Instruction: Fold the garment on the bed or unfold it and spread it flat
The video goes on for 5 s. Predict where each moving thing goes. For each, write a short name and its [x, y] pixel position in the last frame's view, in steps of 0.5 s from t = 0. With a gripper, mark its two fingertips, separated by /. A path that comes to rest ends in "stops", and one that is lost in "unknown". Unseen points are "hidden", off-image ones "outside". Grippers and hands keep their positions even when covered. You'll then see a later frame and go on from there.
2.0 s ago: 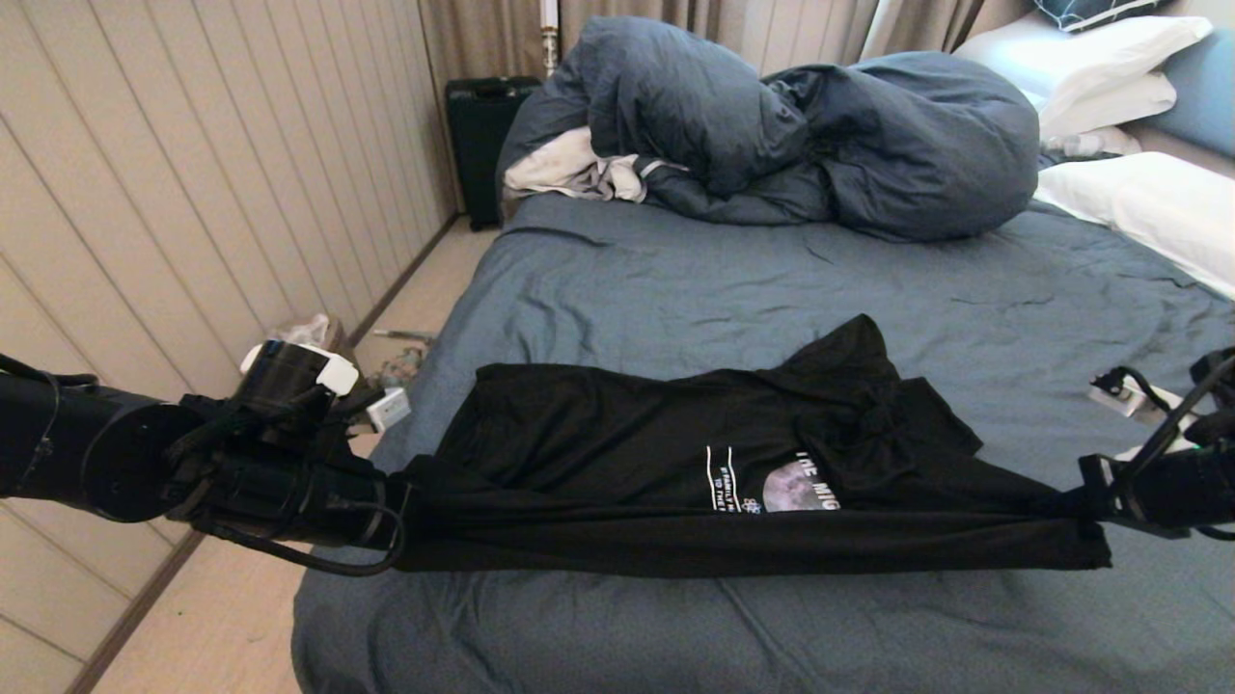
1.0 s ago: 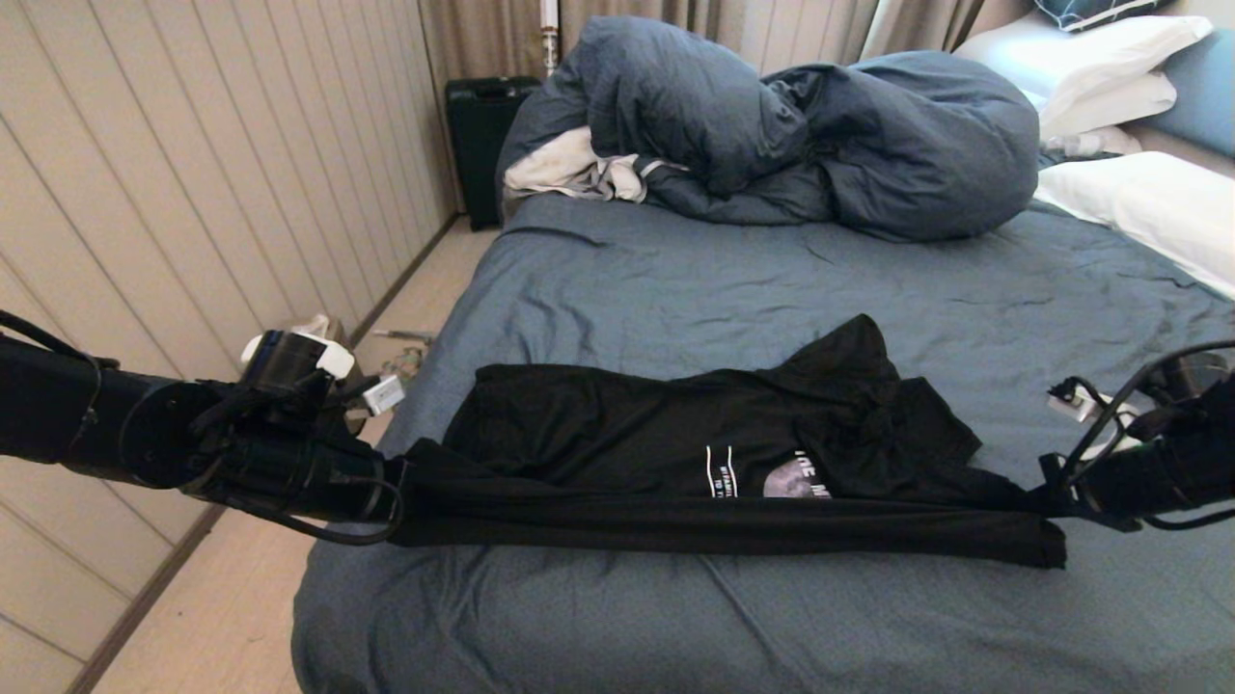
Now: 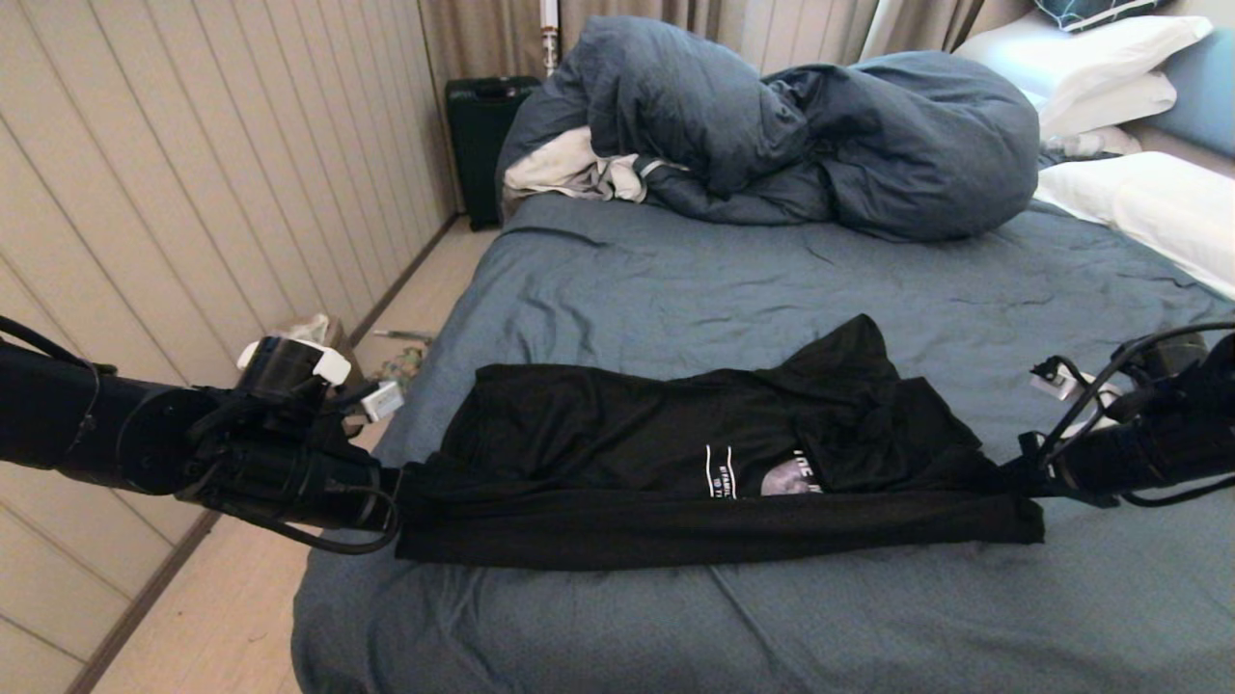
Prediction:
robot's left gripper: [424, 511]/[445, 513] [399, 500]/[453, 507] [385, 491]/[447, 496] [388, 511]/[454, 516] [392, 522]/[459, 526] [393, 525]/[460, 528] [393, 527]/[461, 530] [394, 526]/[460, 532] [386, 500]/[454, 493] [380, 487]/[449, 471] [368, 505]/[433, 500]
robot's right gripper: [981, 484]/[1001, 490] [982, 472]/[1031, 486] [1014, 490]/[1071, 504] [1045, 559]/[1047, 559] [990, 560]/[993, 560] [964, 536]/[966, 536] [936, 498]/[938, 498] [933, 487]/[935, 487] [1009, 519]/[1011, 520] [1020, 504]/[1022, 504] [1016, 512]/[1018, 513]

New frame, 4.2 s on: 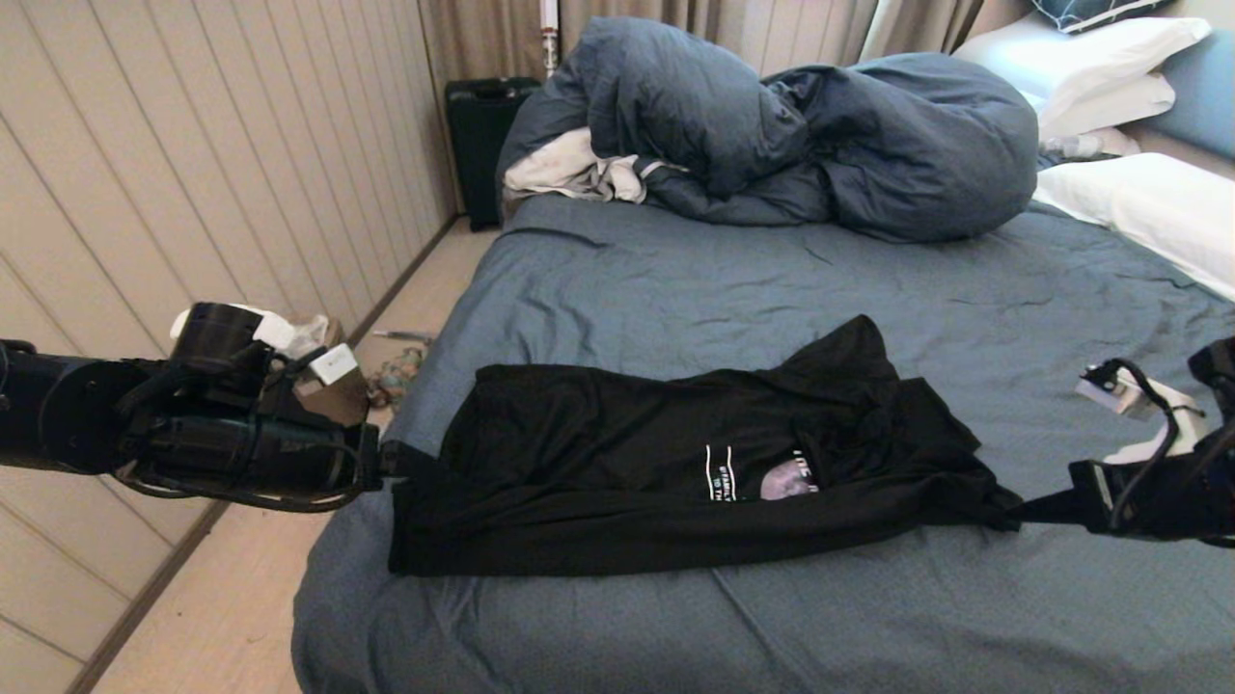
robot's left gripper: [387, 484]/[455, 468] [353, 486]/[421, 475] [393, 504]/[456, 500] [426, 507]/[486, 503] [453, 502]/[465, 501] [460, 497]/[463, 497] stops
robot's right gripper: [1016, 512]/[1019, 512] [1019, 508]/[1021, 508] [1016, 513]/[1018, 513] [1016, 514]/[1018, 515] [1022, 509]/[1024, 509] [1067, 480]/[1069, 481] [1039, 492]/[1078, 504] [997, 488]/[1051, 510] [975, 474]/[1029, 499] [944, 473]/[996, 495] [932, 481]/[962, 493]

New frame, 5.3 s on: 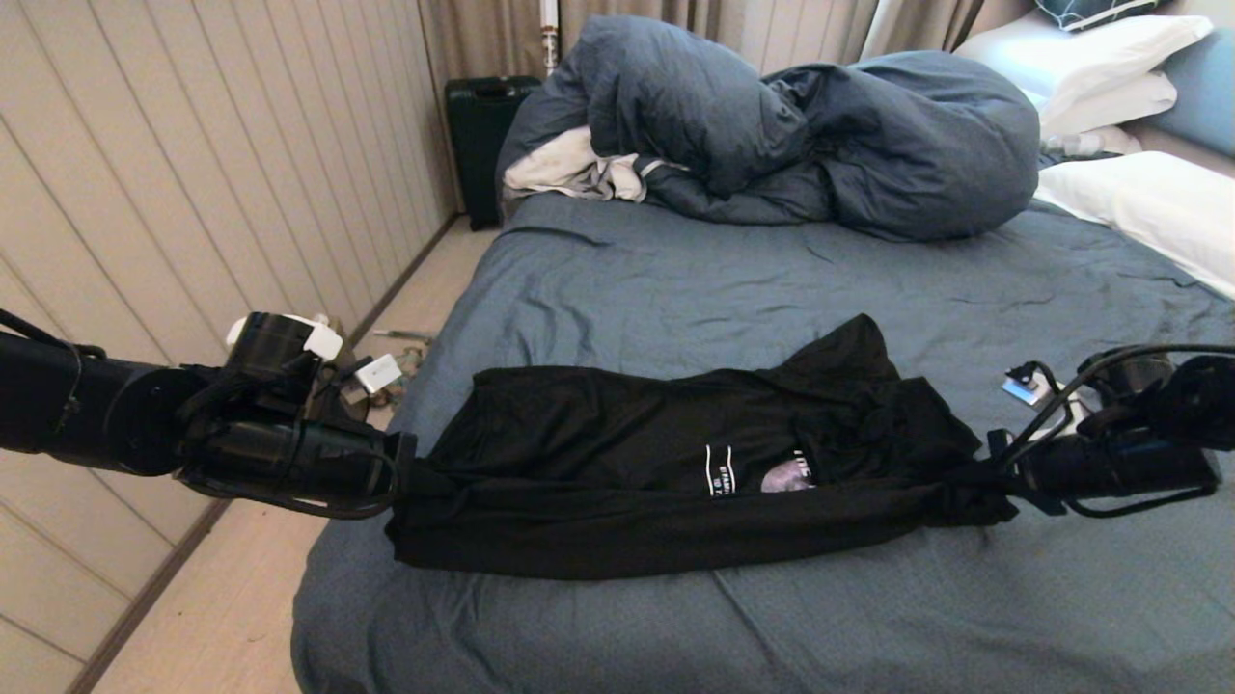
black printed T-shirt: [706, 468] [711, 482] [729, 507] [736, 521] [740, 529] [749, 542] stops
robot's left gripper: [458, 488]/[461, 487] [436, 515]/[439, 514] [423, 545]/[426, 545] [412, 577]/[415, 578] [410, 575]/[428, 577] [373, 546]/[419, 544] [376, 552]/[433, 553] [399, 501]/[460, 500] [407, 422]/[458, 410] [438, 379]/[440, 378] [435, 397]/[466, 388]
robot's right gripper: [945, 482]/[948, 483] [995, 502]/[998, 505] [1054, 556]/[1058, 559] [1070, 587]/[1075, 589] [1054, 576]/[1076, 588] [1036, 557]/[1092, 586] [1039, 521]/[1104, 553] [996, 466]/[1060, 498] [961, 400]/[1016, 427] [989, 374]/[992, 376] [963, 377]/[1001, 393]

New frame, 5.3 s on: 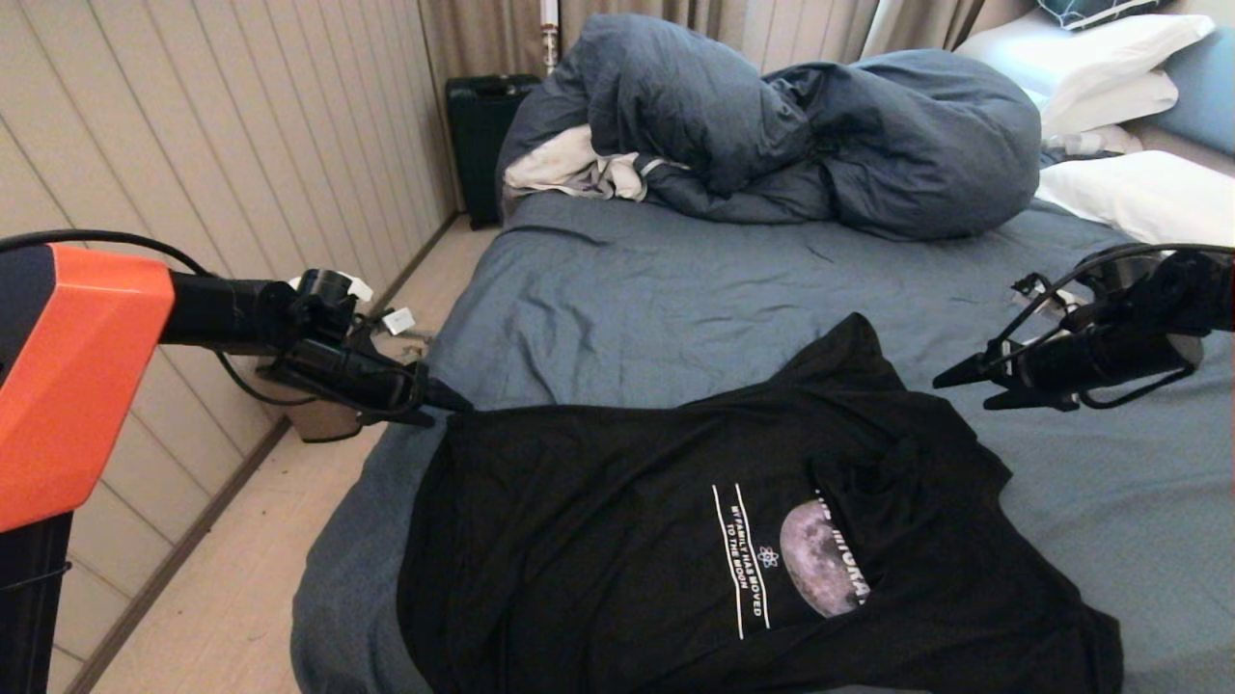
robot's left gripper: [438, 420]/[478, 408] [445, 431]/[490, 418] [447, 434]/[493, 422] [470, 430]/[474, 429] [466, 389]/[467, 389] [463, 352]/[464, 352] [453, 349]/[454, 348] [435, 402]/[436, 402] [424, 459]/[425, 459] [422, 491]/[423, 491] [406, 507]/[435, 507]
robot's right gripper: [944, 383]/[994, 403] [891, 391]/[947, 410] [876, 391]/[926, 405] [900, 394]/[902, 394] [900, 370]/[902, 370] [905, 346]/[907, 347] [913, 341]/[915, 342] [942, 377]/[944, 378] [1006, 446]/[1008, 446] [1013, 500]/[1015, 501] [992, 493]/[1029, 502]

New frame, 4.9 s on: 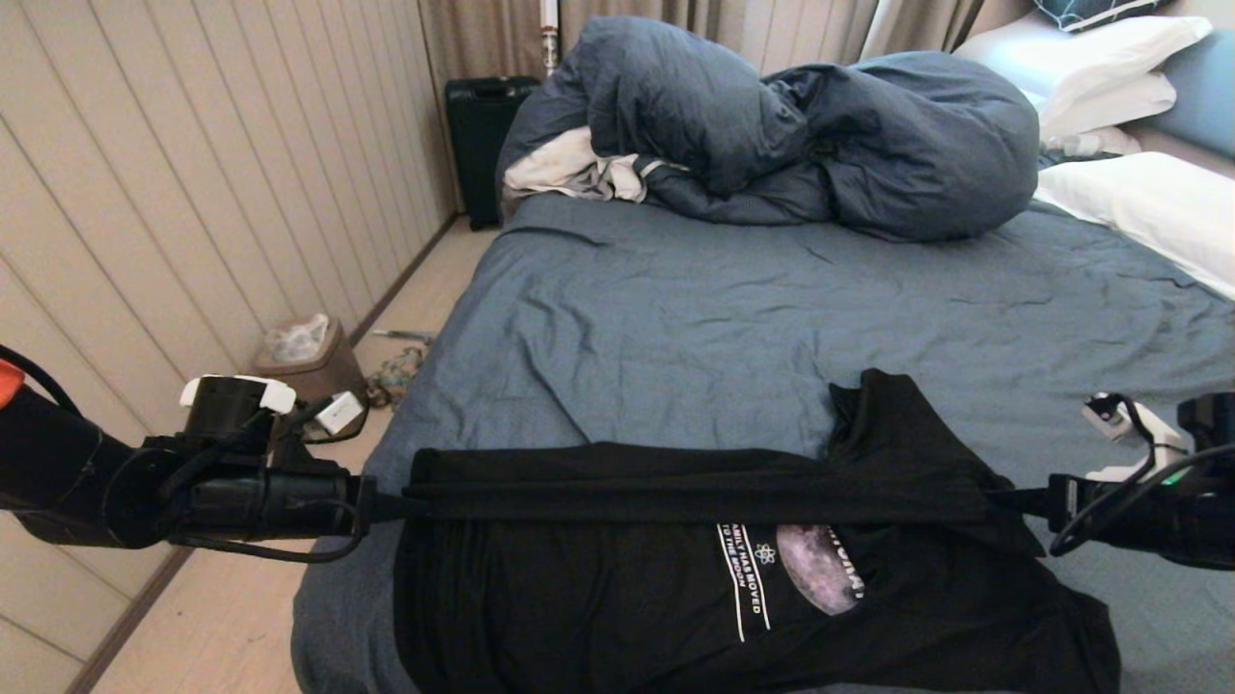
robot's left gripper: [409, 505]/[435, 505] [366, 522]/[413, 521] [356, 419]/[359, 418] [370, 398]/[371, 398] [376, 411]/[377, 410] [379, 413]/[380, 413] [380, 416]/[382, 415] [381, 421]/[382, 421] stops
robot's right gripper: [992, 496]/[1024, 503] [1031, 461]/[1084, 478] [1025, 386]/[1032, 388] [956, 383]/[958, 384] [921, 376]/[937, 379] [890, 377]/[938, 386] [908, 382]/[910, 383] [921, 376]/[923, 376] [997, 454]/[1000, 455] [1089, 595]/[1091, 595] [1083, 627]/[1091, 627]

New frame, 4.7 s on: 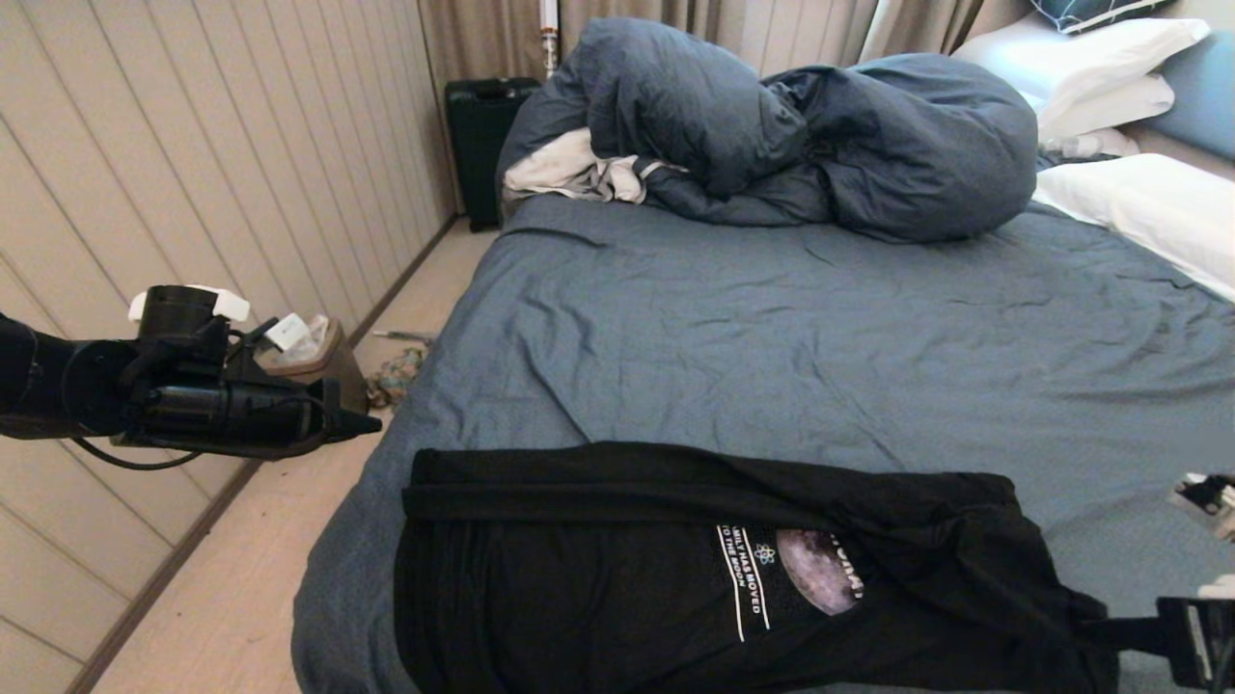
robot's right gripper: [1090, 627]/[1092, 627] [1070, 626]/[1104, 628] [1047, 573]/[1087, 583] [967, 497]/[969, 498] [934, 530]/[936, 531] [949, 549]/[952, 549] [958, 528]/[961, 528] [956, 565]/[959, 565] [928, 542]/[930, 542] [930, 594]/[932, 594] [961, 685]/[963, 685]

